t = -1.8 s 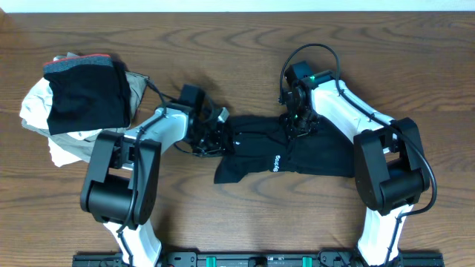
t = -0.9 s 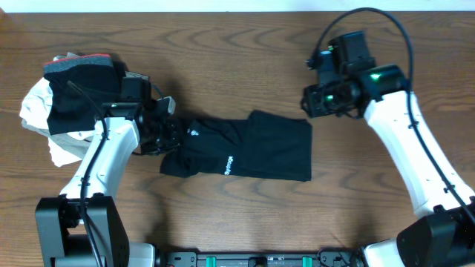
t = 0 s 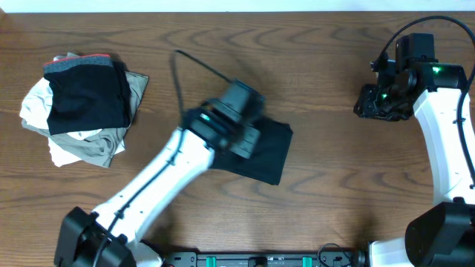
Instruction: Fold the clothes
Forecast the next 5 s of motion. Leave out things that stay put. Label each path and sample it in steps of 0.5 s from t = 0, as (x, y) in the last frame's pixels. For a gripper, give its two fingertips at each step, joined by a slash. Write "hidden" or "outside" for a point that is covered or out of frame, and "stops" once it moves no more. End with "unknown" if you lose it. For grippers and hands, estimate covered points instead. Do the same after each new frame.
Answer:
black shirt with white logo: (249, 148) (250, 146) (252, 145) stops
robot's left gripper: (249, 130)/(250, 131) (276, 145)/(280, 148) (283, 149)/(293, 159) (212, 97)/(227, 101) (211, 110)/(225, 112) (225, 118)/(238, 120) (220, 130)/(233, 132) (218, 132)/(231, 133) (218, 132)/(231, 133) (218, 132)/(231, 133) (215, 131)/(227, 132)
robot's right gripper: (355, 109)/(369, 111) (355, 112)/(369, 114) (353, 112)/(368, 114) (288, 113)/(305, 105) (275, 128)/(283, 125) (296, 130)/(302, 128) (297, 131)/(305, 129) (296, 129)/(304, 127) (265, 117)/(272, 114) (268, 141)/(274, 139) (272, 143)/(280, 141)

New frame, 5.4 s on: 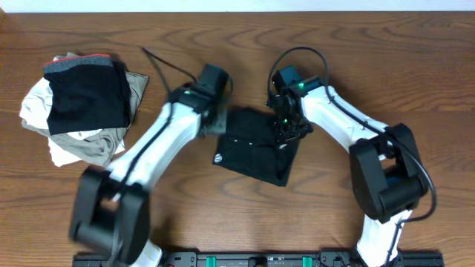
black shirt with white logo: (257, 145) (257, 147) (257, 149) (256, 153) (252, 154) (247, 155) (246, 155) (246, 155) (246, 154) (246, 154) (247, 158)
robot's left gripper: (208, 112)/(220, 113) (226, 74)/(241, 81) (236, 101)/(250, 108) (229, 145)/(234, 146) (224, 158)/(225, 158) (198, 124)/(214, 129) (215, 131)/(220, 132) (229, 141)/(232, 142) (227, 145)/(230, 146) (229, 143)/(232, 144) (231, 165)/(231, 165)
robot's right gripper: (278, 141)/(286, 139) (276, 140)/(285, 137) (266, 162)/(275, 159) (276, 155)/(288, 152) (281, 131)/(294, 128) (277, 125)/(291, 121) (256, 162)/(266, 158) (257, 163)/(267, 159) (257, 163)/(267, 159) (257, 163)/(267, 159) (264, 141)/(276, 137)

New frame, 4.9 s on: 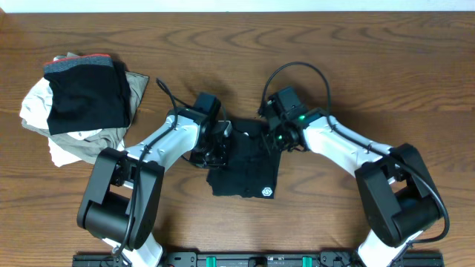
black shirt with white logo: (246, 158) (248, 159) (248, 159) (248, 159) (248, 159) (248, 159) (248, 159) (248, 159) (241, 158) (195, 138) (143, 95)
robot's left gripper: (229, 164)/(230, 164) (226, 158)/(231, 159) (205, 141)/(227, 146) (210, 152)/(229, 155) (225, 159)/(240, 162) (234, 160)/(235, 161) (222, 156)/(245, 159) (233, 156)/(247, 156) (233, 164)/(234, 163) (182, 134)/(184, 134) (134, 86)/(136, 86)
robot's right gripper: (262, 145)/(273, 141) (269, 141)/(282, 138) (267, 143)/(280, 138) (264, 158)/(276, 154) (263, 158)/(275, 153) (263, 158)/(275, 153) (263, 158)/(275, 153) (263, 158)/(275, 153) (262, 158)/(274, 154) (294, 114)/(309, 111) (306, 120)/(323, 116)

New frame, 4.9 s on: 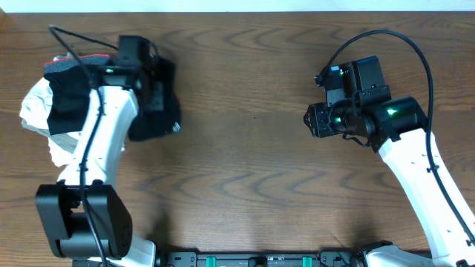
black shirt with white logo: (151, 101) (108, 74) (86, 75) (80, 82) (79, 83) (79, 84) (81, 82) (80, 82) (76, 82) stops
robot's left gripper: (143, 93)/(145, 93) (90, 76)/(92, 75) (67, 89)/(69, 88) (35, 109)/(69, 92) (35, 93)/(66, 73) (61, 74)/(85, 59) (81, 85)/(98, 71) (84, 47)/(115, 40) (127, 62)/(163, 59) (119, 90)/(161, 93) (126, 129)/(169, 134)
robot's right gripper: (306, 119)/(322, 116) (307, 122)/(324, 119) (308, 123)/(325, 119) (309, 123)/(326, 119) (311, 123)/(329, 119) (310, 125)/(327, 121) (310, 125)/(328, 122) (297, 113)/(333, 105) (294, 85)/(331, 77) (330, 111)/(374, 107) (350, 166)/(394, 166)

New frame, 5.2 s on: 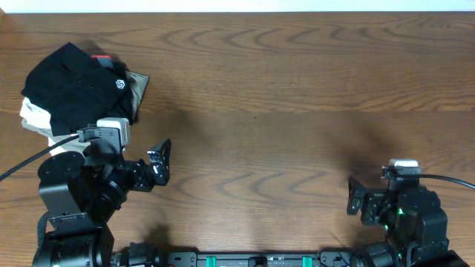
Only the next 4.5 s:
robot's left gripper: (126, 129)/(169, 134) (126, 129)/(169, 134) (126, 129)/(169, 134) (127, 129)/(169, 134) (127, 129)/(169, 134) (127, 129)/(169, 134) (127, 130)/(169, 136) (147, 161)/(186, 170) (141, 147)/(180, 151) (137, 147)/(177, 150)
robot's right gripper: (350, 179)/(394, 180) (353, 187)/(397, 188) (351, 166)/(393, 169) (344, 149)/(386, 147) stops

